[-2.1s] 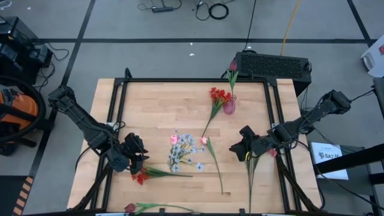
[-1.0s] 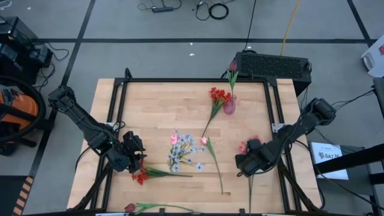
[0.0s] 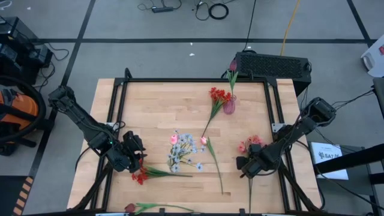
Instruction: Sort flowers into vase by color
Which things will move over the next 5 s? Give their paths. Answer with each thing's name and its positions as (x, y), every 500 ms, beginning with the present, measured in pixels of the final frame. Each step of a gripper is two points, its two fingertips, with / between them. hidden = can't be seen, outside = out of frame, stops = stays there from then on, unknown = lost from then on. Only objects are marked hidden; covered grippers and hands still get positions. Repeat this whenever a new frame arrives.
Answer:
pink flower bunch: (251, 163) (249, 162) (245, 161) (244, 160) (241, 153) (239, 144) (236, 136) (227, 172) (203, 180) (183, 168) (170, 161)
robot's right gripper: (246, 165)/(255, 164) (245, 163)/(246, 163) (243, 163)/(243, 163) (242, 163)/(242, 163) (233, 159)/(233, 159) (230, 144)/(230, 144) (226, 149)/(226, 149) (215, 174)/(215, 173) (187, 181)/(187, 180) (174, 167)/(174, 166) (167, 166)/(167, 166)

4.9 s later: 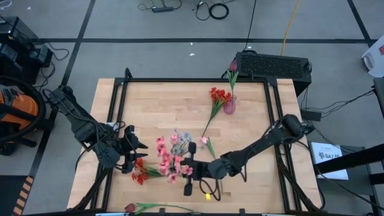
pink flower bunch: (170, 161) (167, 160) (169, 154) (168, 150) stops
red flower bunch: (152, 172) (152, 172) (152, 172) (152, 172) (152, 173) (152, 173) (152, 173) (153, 172) (138, 159) (126, 147) (124, 133)
robot's left gripper: (148, 148)/(148, 155) (148, 148)/(148, 155) (148, 148)/(148, 155) (148, 148)/(148, 155) (148, 148)/(148, 155) (144, 155)/(143, 162) (152, 169)/(151, 175) (154, 171)/(152, 177) (143, 165)/(143, 166) (121, 145)/(121, 145) (125, 133)/(125, 133)
robot's right gripper: (168, 165)/(168, 165) (165, 166)/(166, 166) (166, 164)/(167, 160) (170, 160)/(173, 151) (184, 155)/(186, 144) (206, 150)/(208, 140) (209, 149)/(211, 139) (209, 152)/(211, 142) (211, 154)/(212, 145) (211, 154)/(212, 144) (223, 145)/(226, 137)

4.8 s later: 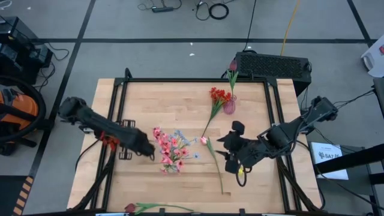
red flower bunch: (122, 140) (128, 123) (138, 95) (160, 84) (168, 85) (169, 87) (170, 89) (170, 93) (171, 96) (185, 79) (215, 32)
robot's left gripper: (124, 138)/(124, 138) (128, 123)/(128, 123) (141, 96)/(141, 96) (161, 84)/(161, 84) (170, 88)/(170, 88) (170, 89)/(170, 89) (171, 92)/(171, 92) (172, 93)/(172, 94) (171, 91)/(172, 92) (162, 80)/(164, 83) (134, 65)/(137, 69)
robot's right gripper: (216, 150)/(218, 141) (232, 132)/(235, 127) (220, 118)/(222, 116) (208, 86)/(208, 83) (195, 75)/(194, 73) (182, 77)/(182, 75) (179, 81)/(177, 78) (177, 77)/(176, 77) (178, 80)/(178, 80) (178, 78)/(178, 78) (206, 26)/(206, 25)

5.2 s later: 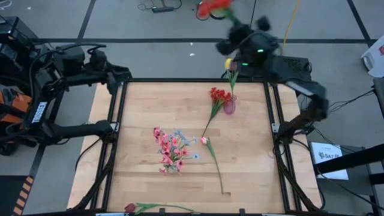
red flower bunch: (227, 13) (256, 60) (251, 75) (244, 77) (238, 80) (234, 83) (233, 89) (235, 94) (239, 94) (236, 85) (235, 84)
robot's left gripper: (129, 68)/(132, 72) (130, 71)/(132, 76) (139, 77)/(141, 82) (153, 93)/(154, 97) (154, 97)/(156, 101) stops
robot's right gripper: (235, 20)/(235, 20) (254, 72)/(254, 72) (241, 85)/(241, 85) (237, 78)/(237, 78) (230, 85)/(230, 85) (230, 90)/(230, 90) (226, 93)/(229, 91) (227, 91)/(232, 88) (231, 92)/(236, 89) (230, 86)/(235, 84) (229, 93)/(233, 90)

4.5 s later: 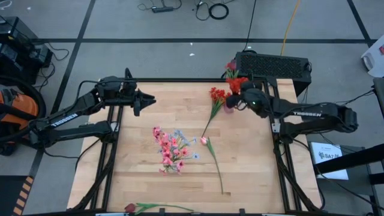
robot's left gripper: (154, 97)/(156, 101) (154, 99)/(156, 103) (154, 99)/(156, 103) (154, 99)/(156, 103) (155, 102)/(156, 105) (154, 103)/(155, 106) (154, 104)/(155, 108) (151, 109)/(152, 113) (149, 112)/(150, 116) (146, 111)/(148, 114) (146, 108)/(149, 111)
robot's right gripper: (230, 86)/(235, 84) (229, 93)/(233, 90) (234, 87)/(238, 84) (235, 90)/(240, 87) (238, 95)/(243, 92) (246, 102)/(250, 99) (243, 121)/(248, 119) (228, 143)/(232, 141) (225, 160)/(229, 158) (219, 157)/(223, 155) (209, 154)/(213, 150)

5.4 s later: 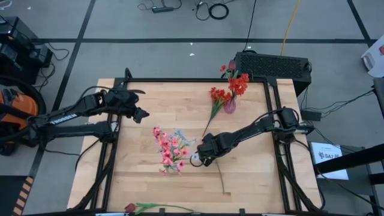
pink flower bunch: (170, 151) (170, 151) (170, 151) (170, 151) (170, 151) (169, 151) (162, 149) (160, 147) (158, 145) (157, 143) (156, 142)
pink tulip: (215, 159) (220, 161) (224, 164) (221, 166) (204, 169) (182, 177) (159, 178) (153, 173) (152, 166) (155, 161) (154, 161)
robot's left gripper: (146, 112)/(149, 114) (147, 118)/(150, 120) (150, 121)/(153, 124) (151, 126)/(154, 128) (151, 128)/(154, 131) (149, 133)/(151, 137) (147, 135)/(149, 139) stops
robot's right gripper: (213, 154)/(217, 150) (224, 152)/(224, 152) (228, 153)/(228, 153) (220, 165)/(220, 165) (203, 170)/(203, 170) (180, 173)/(180, 173) (158, 173)/(158, 173) (154, 166)/(154, 166) (154, 164)/(154, 164) (158, 161)/(158, 161) (156, 163)/(158, 158)

